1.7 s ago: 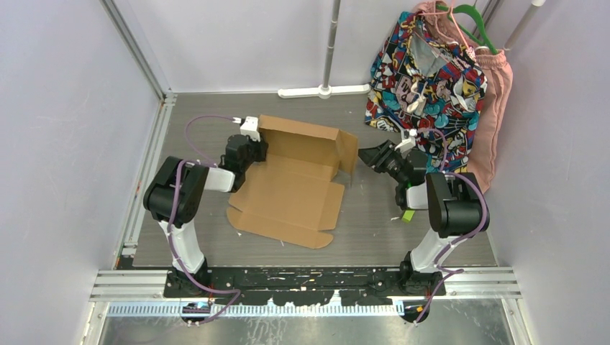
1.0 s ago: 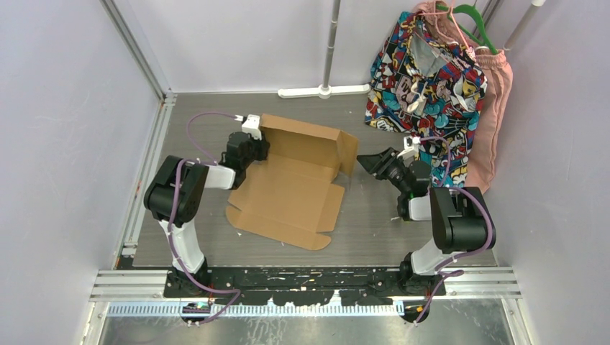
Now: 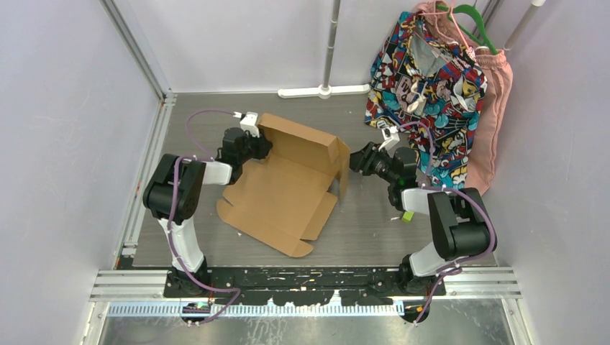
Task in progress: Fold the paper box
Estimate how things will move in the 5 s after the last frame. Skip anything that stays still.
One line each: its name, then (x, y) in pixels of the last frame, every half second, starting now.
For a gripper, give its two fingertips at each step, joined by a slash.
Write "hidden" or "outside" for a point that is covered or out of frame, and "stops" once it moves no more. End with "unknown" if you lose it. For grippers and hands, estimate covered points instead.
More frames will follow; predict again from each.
robot's right gripper: (341, 157)/(347, 157) (345, 159)/(352, 159) (347, 163)/(354, 163) (347, 174)/(353, 176) (347, 181)/(354, 183) (343, 196)/(349, 197) (341, 202)/(348, 205) (338, 203)/(345, 205) (354, 176)/(363, 177) (354, 160)/(361, 161) (352, 163)/(359, 162)

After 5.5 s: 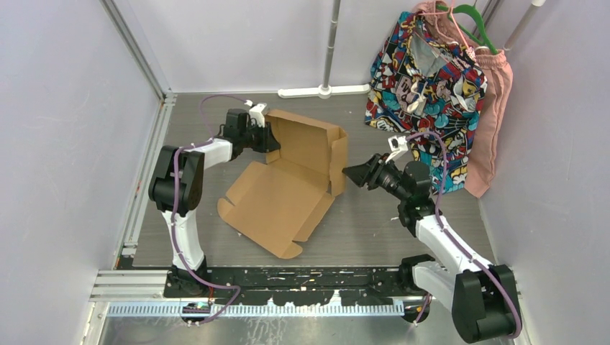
brown cardboard box: (283, 183) (282, 183) (282, 183) (286, 183) (293, 185) (299, 190) (303, 197) (305, 202) (307, 206) (305, 210) (306, 214)
robot's left gripper: (276, 145)/(280, 146) (277, 145)/(280, 146) (277, 145)/(280, 146) (278, 146)/(281, 146) (279, 149)/(282, 150) (279, 152)/(282, 153) (280, 159)/(283, 160) (280, 165)/(283, 166) (278, 168)/(282, 169) (278, 170)/(281, 171) (277, 173)/(281, 175)
robot's right gripper: (344, 169)/(350, 168) (336, 168)/(343, 166) (330, 169)/(338, 167) (332, 167)/(343, 164) (334, 161)/(346, 159) (335, 161)/(348, 159) (339, 167)/(355, 165) (343, 172)/(358, 169) (344, 173)/(358, 172) (348, 174)/(360, 173) (352, 176)/(362, 176)

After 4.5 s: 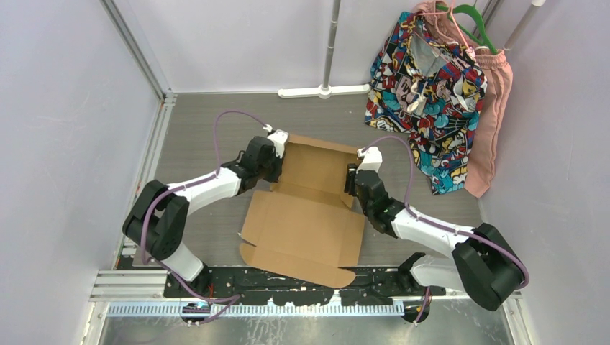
robot's right gripper: (349, 174)/(360, 174) (352, 176)/(362, 176) (356, 174)/(361, 174) (355, 168)/(358, 168) (353, 166)/(355, 166) (349, 170)/(354, 170) (346, 173)/(356, 172) (339, 175)/(360, 173) (340, 181)/(366, 181) (338, 176)/(364, 176) (343, 185)/(368, 185)

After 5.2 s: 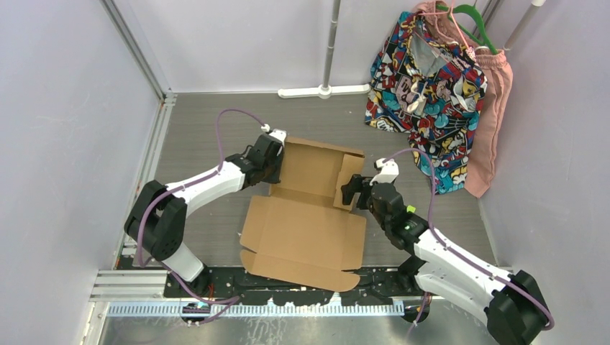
brown cardboard box: (306, 214) (307, 216) (309, 219) (308, 225) (309, 226) (310, 224) (312, 223) (317, 221) (322, 218) (326, 216) (331, 213)
robot's left gripper: (274, 175)/(278, 176) (276, 176)/(280, 176) (278, 179)/(282, 180) (279, 184)/(283, 185) (279, 185)/(283, 186) (280, 183)/(283, 184) (279, 184)/(283, 185) (280, 185)/(284, 186) (279, 189)/(285, 190) (280, 191)/(285, 192) (282, 193)/(288, 194)
robot's right gripper: (343, 187)/(366, 187) (345, 184)/(364, 186) (345, 182)/(360, 182) (350, 180)/(367, 181) (351, 182)/(369, 183) (352, 192)/(367, 193) (356, 193)/(361, 194) (360, 188)/(362, 188) (360, 183)/(361, 183) (363, 181)/(364, 181) (365, 183)/(366, 183)

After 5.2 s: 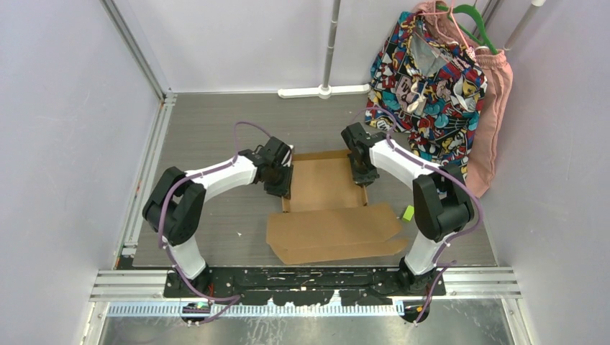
brown cardboard box: (333, 212) (333, 203) (333, 209) (332, 216) (326, 216) (319, 214) (312, 213) (309, 212) (305, 213) (301, 214) (300, 217)
robot's left gripper: (283, 196)/(289, 196) (283, 192)/(292, 194) (279, 185)/(290, 187) (275, 176)/(287, 177) (281, 178)/(283, 178) (279, 170)/(280, 170) (271, 167)/(273, 167) stops
robot's right gripper: (364, 185)/(366, 185) (366, 188)/(368, 187) (367, 185)/(368, 185) (364, 183)/(365, 183) (364, 184)/(365, 184) (362, 186)/(363, 186) (356, 184)/(357, 184) (354, 184)/(359, 184) (352, 174)/(362, 174) (350, 164)/(361, 164) (353, 164)/(358, 164)

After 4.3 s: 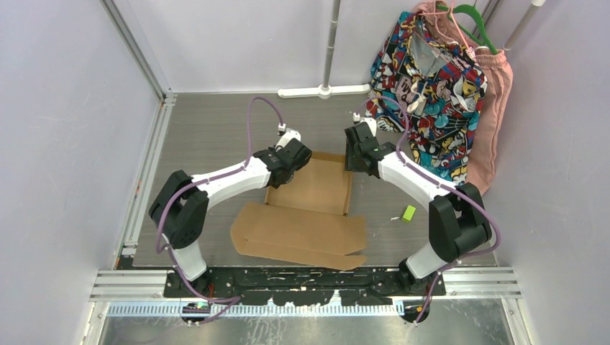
robot's left gripper: (270, 170)/(271, 170) (270, 169)/(271, 170) (270, 169)/(271, 170) (269, 170)/(271, 170) (265, 167)/(274, 170) (268, 164)/(274, 165) (271, 166)/(275, 167) (273, 164)/(276, 165) (265, 155)/(278, 158) (255, 137)/(268, 138) (250, 143)/(262, 144)
robot's right gripper: (351, 165)/(362, 165) (352, 164)/(359, 164) (353, 164)/(355, 164) (353, 162)/(355, 162) (352, 164)/(354, 164) (352, 166)/(354, 166) (352, 168)/(354, 168) (353, 169)/(355, 169) (352, 168)/(354, 168) (356, 177)/(358, 177) (346, 178)/(365, 183)

